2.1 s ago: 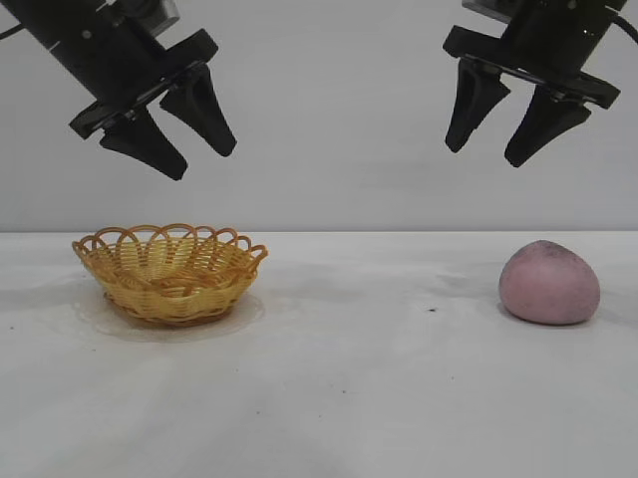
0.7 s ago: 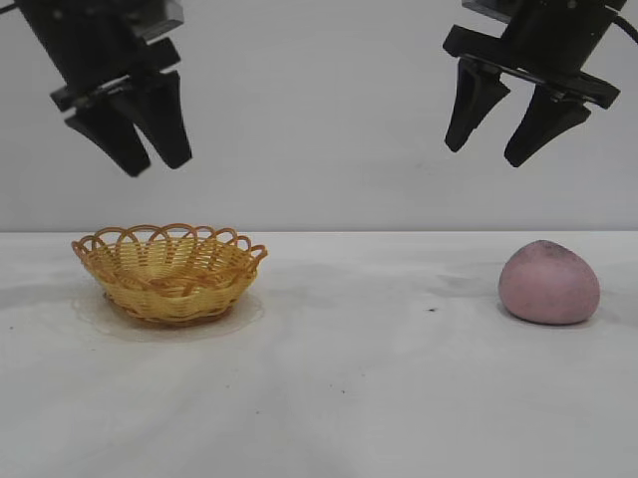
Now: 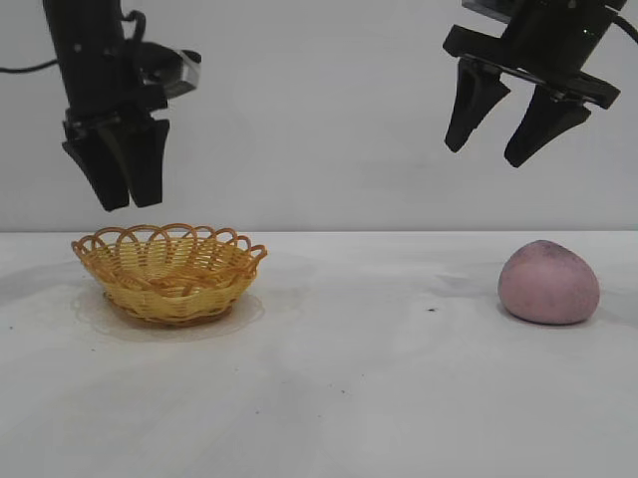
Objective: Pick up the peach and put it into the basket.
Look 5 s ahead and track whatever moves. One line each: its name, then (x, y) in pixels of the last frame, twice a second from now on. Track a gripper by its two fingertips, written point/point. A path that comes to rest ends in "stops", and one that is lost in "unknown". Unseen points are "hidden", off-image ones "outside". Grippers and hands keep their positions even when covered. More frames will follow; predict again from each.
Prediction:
yellow woven basket: (169, 275) (169, 275) (183, 247) (219, 185) (257, 204) (311, 241) (332, 270) (332, 282) stops
left gripper: (116, 209)/(148, 205) (119, 252)/(145, 255) (141, 230)/(152, 232) (135, 170)/(150, 169) (154, 216)/(166, 208) (208, 263)/(220, 253) (225, 284)/(256, 260) (204, 280)/(269, 241) (174, 264)/(270, 220) (88, 197)/(156, 201) (16, 197)/(30, 198)

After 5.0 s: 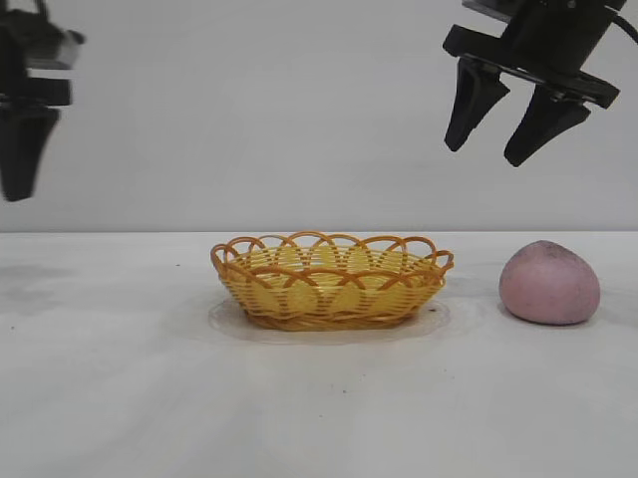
pink peach: (549, 284) (549, 284) (549, 284) (549, 284) (549, 284) (549, 284) (549, 284) (549, 284) (549, 284) (548, 276) (513, 241)
right gripper: (453, 150)/(513, 165) (453, 150)/(513, 165) (453, 150)/(514, 165) (453, 150)/(514, 165) (454, 150)/(514, 165) (458, 149)/(518, 162) (462, 148)/(522, 160) (476, 147)/(535, 158) (528, 151)/(582, 162) (540, 210)/(573, 213) (516, 225)/(532, 223)

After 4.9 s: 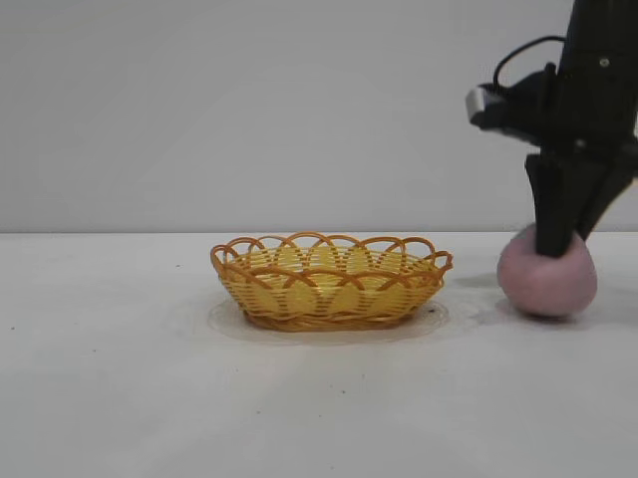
pink peach: (547, 271) (403, 146) (331, 226) (336, 264) stops
right gripper: (549, 255)/(566, 252) (411, 131)/(425, 130) (334, 210)/(352, 211) (316, 210)/(376, 234) (422, 161)/(478, 181) (555, 184)/(618, 185) (627, 130)/(636, 130) outside outside outside outside

